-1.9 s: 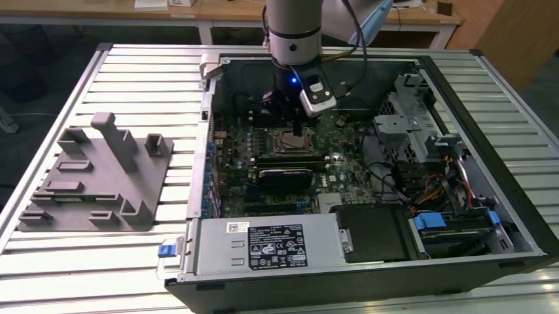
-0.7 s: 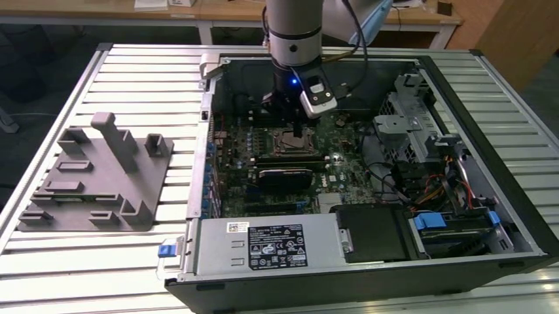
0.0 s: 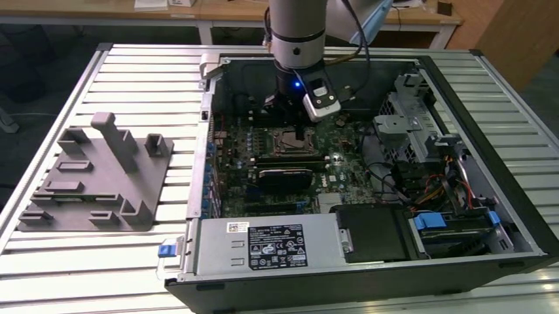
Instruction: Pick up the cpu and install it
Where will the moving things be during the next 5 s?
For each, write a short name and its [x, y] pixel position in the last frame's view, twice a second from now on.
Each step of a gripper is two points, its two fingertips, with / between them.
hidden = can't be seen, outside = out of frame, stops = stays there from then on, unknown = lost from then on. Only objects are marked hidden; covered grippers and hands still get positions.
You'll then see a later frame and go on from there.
gripper: [300, 137]/[299, 137] [303, 139]/[303, 139] [304, 143]/[303, 143] [304, 147]/[303, 147] [300, 149]/[300, 149] [299, 149]/[298, 149] [298, 150]/[297, 150] [292, 151]/[292, 151] [290, 153]/[290, 153] stops

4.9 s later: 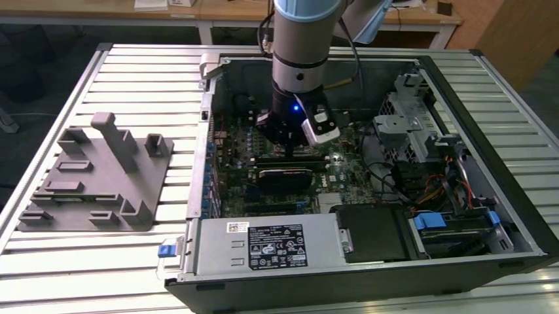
gripper: [288, 155]/[288, 155] [287, 153]/[286, 153] [285, 152]/[284, 152] [283, 155]/[283, 155] [281, 154]/[281, 154] [279, 152]/[279, 152] [278, 153]/[278, 153] [277, 154]/[276, 154] stops

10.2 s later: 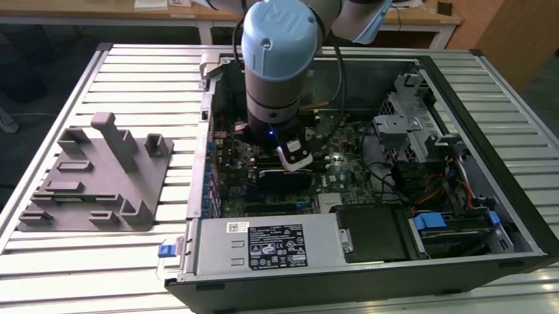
gripper: [268, 150]/[268, 150] [268, 146]/[268, 146] [268, 144]/[268, 144] [270, 147]/[270, 147] [274, 147]/[274, 147] [279, 144]/[278, 144] [283, 142]/[283, 142] [288, 139]/[288, 139] [293, 136]/[293, 136] stops

